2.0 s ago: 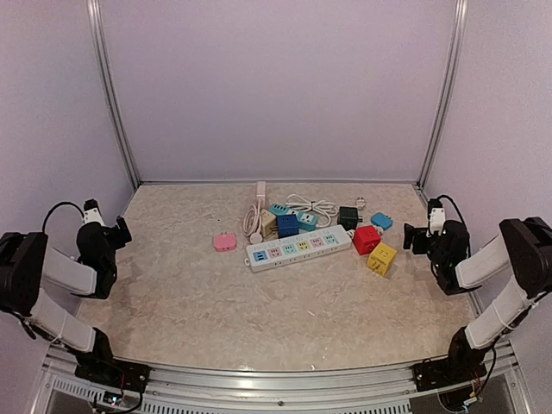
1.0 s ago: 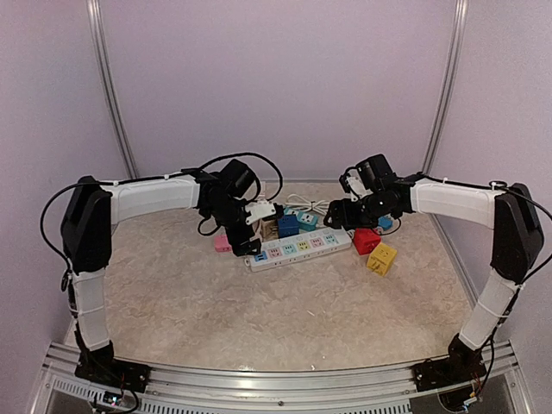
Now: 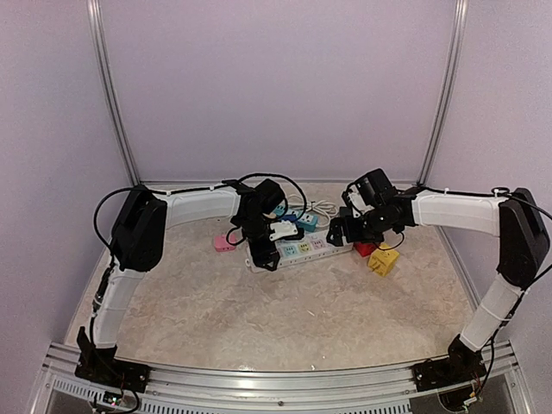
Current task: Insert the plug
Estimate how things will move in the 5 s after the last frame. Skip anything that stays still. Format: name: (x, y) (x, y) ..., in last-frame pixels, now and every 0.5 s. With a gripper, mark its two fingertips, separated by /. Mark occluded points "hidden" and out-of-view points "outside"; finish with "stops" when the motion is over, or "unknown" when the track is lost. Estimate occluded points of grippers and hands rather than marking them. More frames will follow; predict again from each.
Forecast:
white power strip: (299, 250) (285, 277) (278, 285) stops
red cube plug: (367, 242) (374, 277) (374, 292) (374, 293) (374, 293) (376, 294) (360, 250) (313, 219) (288, 212) (279, 211) (277, 210)
yellow cube plug: (383, 259) (400, 277) (401, 281) (401, 281) (401, 281) hidden (401, 281) stops
robot's left gripper: (268, 249)/(273, 270) (249, 271)/(249, 295) (239, 276)/(236, 305) (229, 224)/(237, 255) (220, 228)/(231, 257) (218, 229)/(230, 259) (208, 203)/(222, 231) (203, 181)/(204, 226) (243, 180)/(237, 238) (260, 193)/(252, 248) (264, 190)/(259, 239)
robot's right gripper: (327, 239)/(357, 237) (356, 228)/(389, 226) (367, 257)/(395, 252) (359, 286)/(396, 280) (361, 289)/(397, 292) (370, 296)/(392, 297) (355, 263)/(376, 256) (300, 225)/(310, 200) (272, 249)/(276, 215) (270, 235)/(277, 200) (269, 230)/(277, 196)

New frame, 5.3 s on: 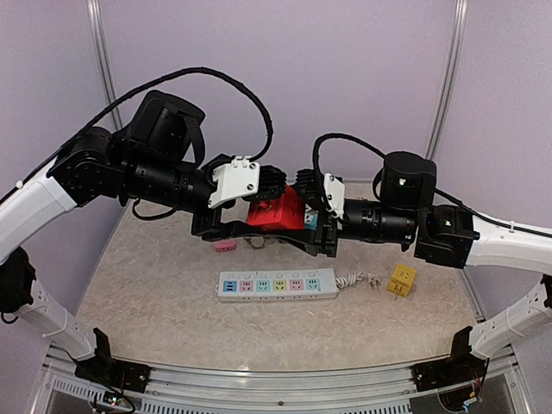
red cube plug: (277, 210) (276, 206) (253, 182) (258, 207) (262, 221) (260, 216) (270, 214) (287, 241) (304, 267) (314, 275) (314, 276)
robot's left gripper: (267, 194)/(264, 233) (266, 189)/(264, 224) (244, 159)/(240, 191) (251, 190)/(250, 217) (252, 189)/(253, 214) (248, 186)/(252, 215) (246, 181)/(242, 231) (180, 162)/(185, 212) (159, 201)/(173, 240) (163, 211)/(178, 249) (166, 210)/(181, 249)
robot's right gripper: (268, 231)/(275, 195) (266, 242)/(277, 187) (294, 217)/(303, 164) (287, 214)/(281, 159) (271, 247)/(254, 193) (261, 243)/(250, 212) (266, 233)/(268, 204) (293, 250)/(298, 226) (320, 280)/(320, 259) (324, 285)/(324, 264) (326, 286)/(326, 266)

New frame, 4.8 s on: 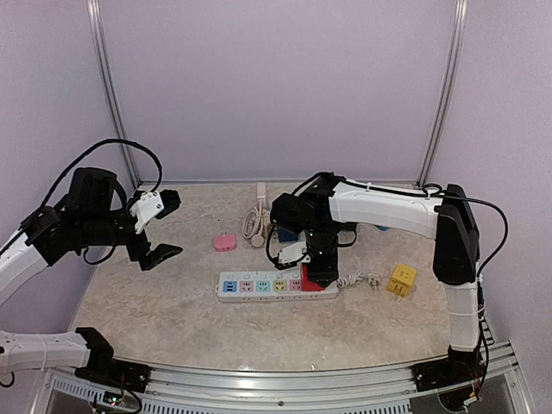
yellow cube plug: (401, 281) (401, 281) (401, 281) (401, 281) (401, 281) (401, 281) (403, 278) (377, 229) (274, 166) (254, 180) (251, 179)
robot's left gripper: (166, 211)/(181, 250) (167, 210)/(181, 249) (170, 211)/(184, 250) (171, 210)/(185, 250) (170, 211)/(184, 252) (171, 222)/(185, 263) (170, 222)/(186, 263) (167, 203)/(189, 236) (209, 158)/(221, 226) (228, 165)/(239, 222) (227, 163)/(239, 208)
robot's right gripper: (324, 285)/(324, 265) (326, 286)/(326, 266) (326, 292)/(326, 272) (324, 292)/(326, 257) (369, 222)/(405, 206) (403, 258)/(433, 267) (394, 272)/(413, 278) (374, 199)/(395, 202) (260, 163)/(274, 144) (244, 177)/(256, 149) (237, 181)/(249, 153)

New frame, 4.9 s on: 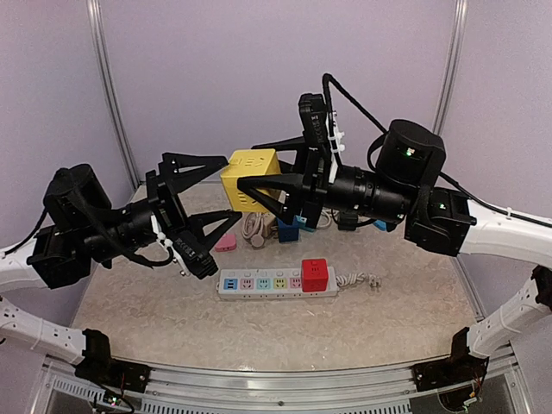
yellow cube plug: (251, 180) (249, 177) (246, 200) (244, 223) (241, 247) (241, 250) (268, 256) (302, 253) (329, 245) (339, 247) (323, 240)
robot's left gripper: (226, 161)/(240, 212) (229, 173)/(235, 198) (232, 194)/(234, 219) (236, 242)/(227, 259) (232, 242)/(223, 259) (231, 243)/(223, 260) (214, 214)/(212, 263) (204, 261)/(215, 296) (222, 257)/(228, 287) (233, 282)/(229, 308) (239, 274)/(244, 304)
robot's right gripper: (240, 181)/(252, 153) (236, 178)/(249, 151) (247, 205)/(272, 163) (242, 244)/(262, 202) (239, 267)/(251, 223) (233, 257)/(241, 234) (255, 256)/(273, 239) (285, 252)/(307, 244) (318, 240)/(341, 233) (331, 243)/(353, 237) (321, 232)/(344, 229)

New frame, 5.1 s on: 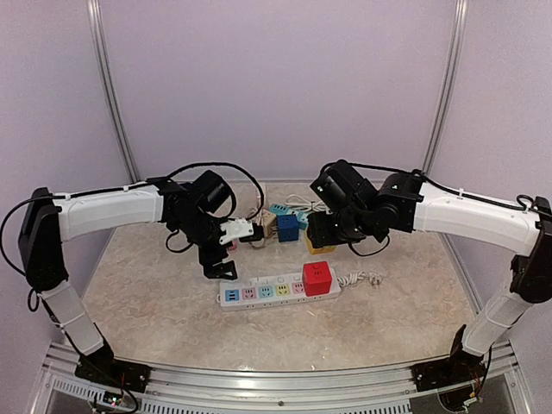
yellow cube plug: (320, 239) (290, 261) (282, 278) (283, 281) stops
robot's left gripper: (229, 247)/(234, 279) (134, 179)/(154, 203) (155, 218)/(179, 236) (158, 214)/(182, 231) (157, 214)/(182, 231) (155, 213)/(180, 229) (152, 212)/(177, 228) (152, 213)/(177, 229) (151, 212)/(176, 229) (151, 218)/(175, 235) (152, 221)/(176, 238)
robot's right gripper: (310, 233)/(333, 230) (267, 257)/(291, 252) (269, 281)/(292, 276) (271, 280)/(294, 277) (271, 282)/(294, 279) (275, 286)/(297, 283) (272, 287)/(301, 281) (259, 265)/(296, 255) (339, 183)/(374, 186) (289, 211)/(318, 208) (273, 225)/(301, 222)

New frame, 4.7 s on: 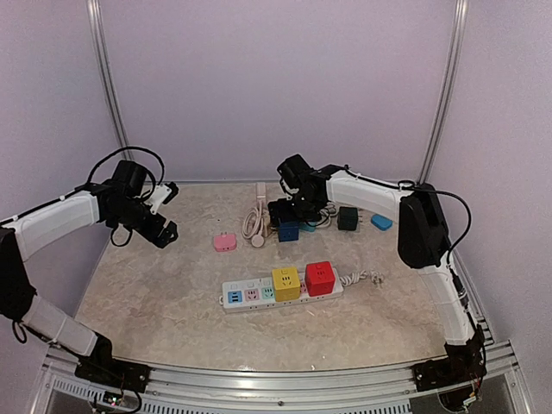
dark blue cube plug: (287, 228) (288, 228) (277, 225) (248, 216) (218, 207) (209, 209) (203, 219) (201, 220) (200, 221) (200, 220) (201, 216)
robot's left gripper: (152, 220)/(176, 237) (152, 221)/(176, 238) (151, 219)/(174, 238) (150, 177)/(166, 206) (160, 152)/(159, 210) (155, 175)/(150, 241) (179, 164)/(175, 232) (182, 182)/(178, 239) (186, 198)/(182, 236) (188, 205)/(187, 234) (187, 202)/(187, 226)
robot's right gripper: (274, 222)/(304, 219) (278, 228)/(299, 225) (283, 229)/(301, 226) (251, 185)/(267, 167) (224, 229)/(231, 193) (218, 232)/(222, 191) (212, 241)/(214, 199) (209, 243)/(210, 201) (208, 243)/(209, 201) (216, 238)/(230, 172) (183, 182)/(219, 145)

